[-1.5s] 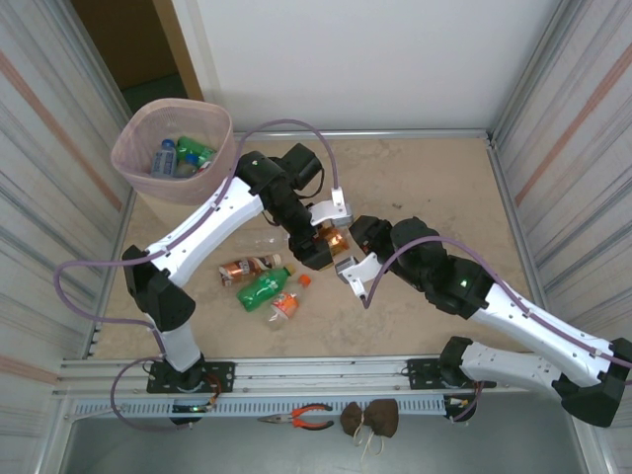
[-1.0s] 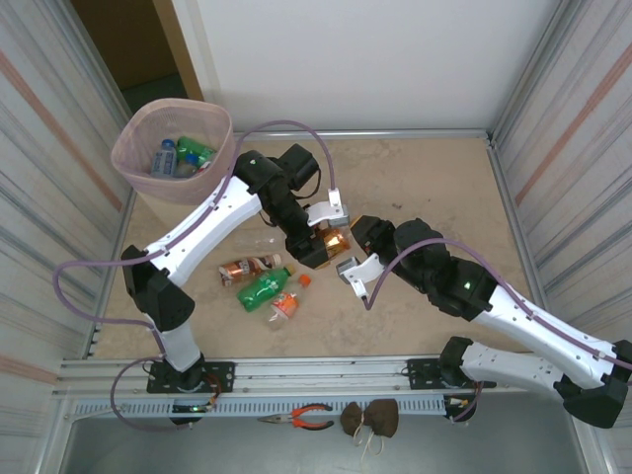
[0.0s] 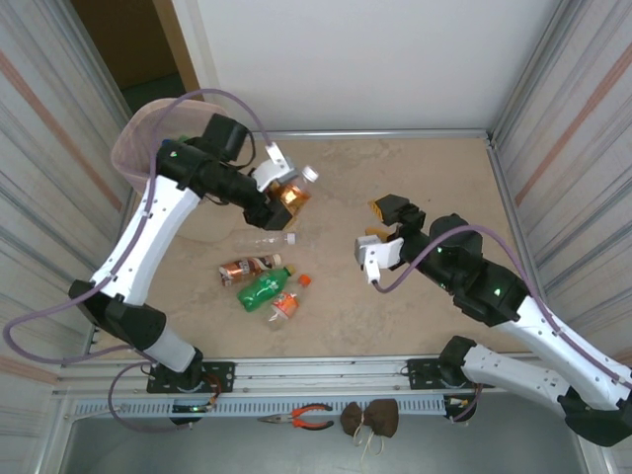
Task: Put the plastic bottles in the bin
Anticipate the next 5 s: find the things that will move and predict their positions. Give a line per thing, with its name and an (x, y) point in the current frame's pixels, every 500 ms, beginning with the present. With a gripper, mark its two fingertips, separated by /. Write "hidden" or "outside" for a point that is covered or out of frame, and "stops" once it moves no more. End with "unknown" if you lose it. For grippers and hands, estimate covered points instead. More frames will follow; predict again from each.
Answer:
amber bottle with white cap: (294, 196) (254, 163) (214, 130) (202, 126) (208, 142) (201, 149) (200, 151) (199, 150) (198, 154) (198, 157) (197, 161)
robot's left gripper: (288, 205)/(295, 221) (224, 151)/(241, 161) (187, 128)/(206, 133) (193, 148)/(210, 151) (196, 163)/(215, 166) (192, 160)/(215, 162) (183, 141)/(206, 145) (197, 123)/(207, 124) (204, 152)/(212, 153) (194, 144)/(204, 144) (190, 142)/(202, 142)
robot's right gripper: (369, 227)/(372, 202) (351, 222)/(369, 191) (347, 223)/(364, 193) (346, 225)/(364, 194) (346, 225)/(364, 194) (346, 225)/(363, 194) (338, 223)/(359, 193) (331, 224)/(352, 197) (325, 227)/(346, 203) (316, 220)/(338, 203) (316, 220)/(336, 207)

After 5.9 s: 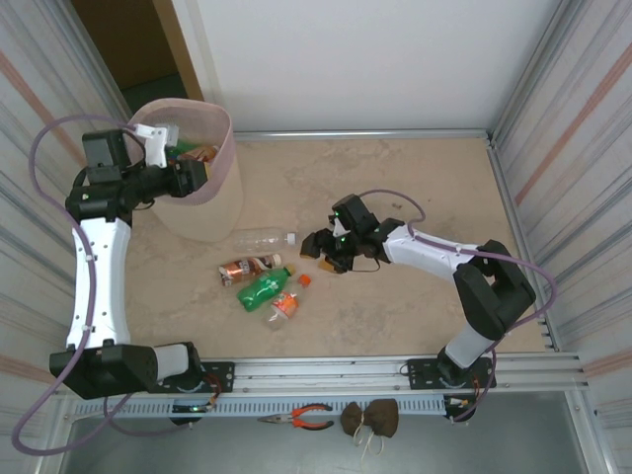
clear bottle with orange cap and label: (286, 302) (286, 303) (285, 303) (286, 302) (290, 299) (332, 258) (349, 230) (340, 230) (327, 235) (322, 236) (317, 224)
robot's left gripper: (198, 168)/(209, 168) (203, 172)/(213, 173) (207, 172)/(218, 174) (208, 173)/(218, 174) (214, 174)/(224, 176) (256, 183)/(265, 191) (294, 199)/(303, 223) (315, 208)/(322, 245) (329, 223)/(330, 256) (329, 231)/(328, 255) (328, 229)/(328, 252)
robot's right gripper: (302, 255)/(318, 264) (302, 272)/(316, 282) (300, 274)/(310, 283) (298, 275)/(305, 281) (304, 270)/(310, 275) (342, 226)/(350, 227) (361, 202)/(370, 197) (346, 214)/(351, 205) (334, 215)/(338, 204) (329, 216)/(332, 205) (333, 219)/(344, 188)

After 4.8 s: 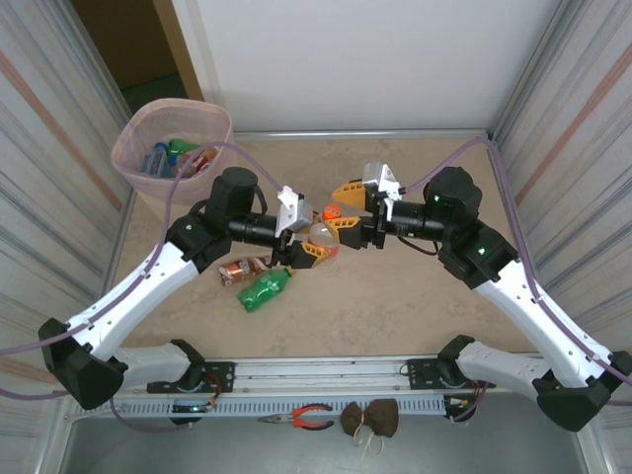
clear bottle with orange cap and label: (323, 237) (309, 205) (243, 144) (193, 114) (163, 117) (152, 128) (154, 136) (164, 139) (182, 136) stops
robot's left gripper: (329, 233)/(328, 255) (309, 198)/(315, 221) (233, 132)/(251, 148) (186, 116)/(207, 127) (145, 128)/(167, 132) (142, 142)/(162, 146) (138, 140)/(161, 146) (145, 158)/(172, 165) (144, 147)/(178, 153) (150, 139)/(175, 142) (151, 126)/(169, 127)
robot's right gripper: (327, 221)/(334, 197) (347, 210)/(364, 180) (353, 200)/(374, 173) (353, 207)/(374, 185) (356, 212)/(376, 193) (364, 226)/(384, 208) (368, 237)/(387, 219) (371, 238)/(390, 220) (373, 239)/(393, 220) stops

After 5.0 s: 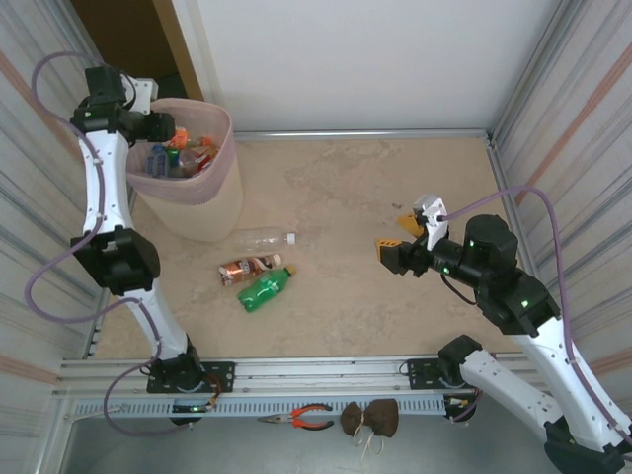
clear bottle with orange cap and label: (184, 138) (205, 138) stops
bin with pink liner: (183, 168) (199, 164) stops
robot's left gripper: (152, 127)/(170, 127) (175, 138)/(191, 137) (173, 134)/(191, 134) (183, 127)/(203, 130) (238, 191)/(257, 201) (255, 254)/(275, 267) (249, 284)/(271, 296) (252, 289)/(276, 302) (256, 298)/(279, 308) (258, 304)/(280, 313) (259, 306)/(281, 315)

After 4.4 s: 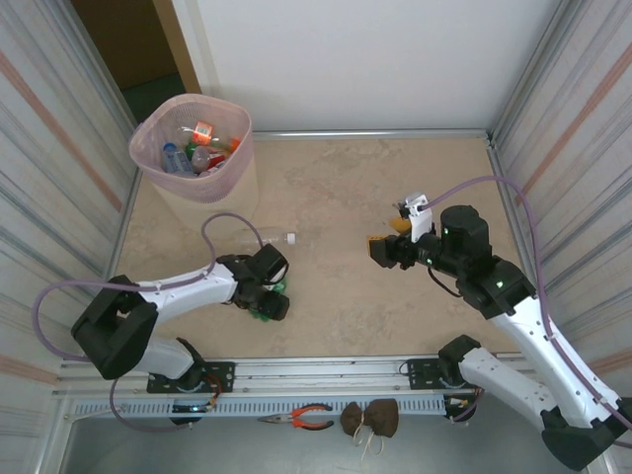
green bottle with yellow cap: (271, 296) (272, 295) (273, 294) (280, 274) (283, 220) (249, 138) (203, 99) (182, 115) hidden hidden hidden
robot's left gripper: (257, 303)/(280, 312) (260, 306)/(282, 316) (255, 310)/(276, 319) (260, 301)/(280, 309) (277, 247)/(297, 257) (247, 164)/(270, 169) (204, 127)/(228, 120) (193, 149)/(211, 133) (199, 164)/(212, 145) (203, 165)/(218, 139) (192, 150)/(207, 127)
robot's right gripper: (369, 237)/(390, 223) (376, 239)/(397, 223) (377, 241)/(398, 225) (377, 241)/(398, 225) (377, 239)/(398, 223) (376, 236)/(397, 219) stops

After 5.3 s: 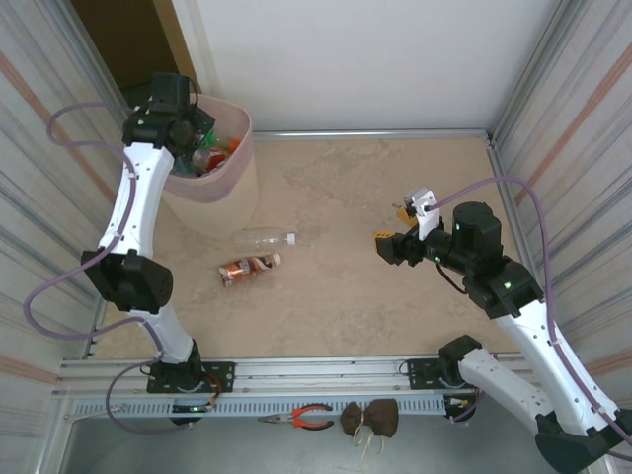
brown coffee bottle: (248, 269) (248, 269) (248, 269) (248, 269) (248, 269) (248, 269) (248, 269) (249, 269) (252, 271) (256, 273) (268, 268)
robot's left gripper: (190, 143)/(203, 124) (192, 138)/(203, 121) (200, 145)/(212, 126) (193, 128)/(210, 108) (221, 151)/(243, 149) (252, 226)/(270, 241) (234, 252)/(252, 274) (226, 260)/(245, 283) (232, 267)/(248, 287) (237, 275)/(250, 290) (251, 279)/(261, 293)

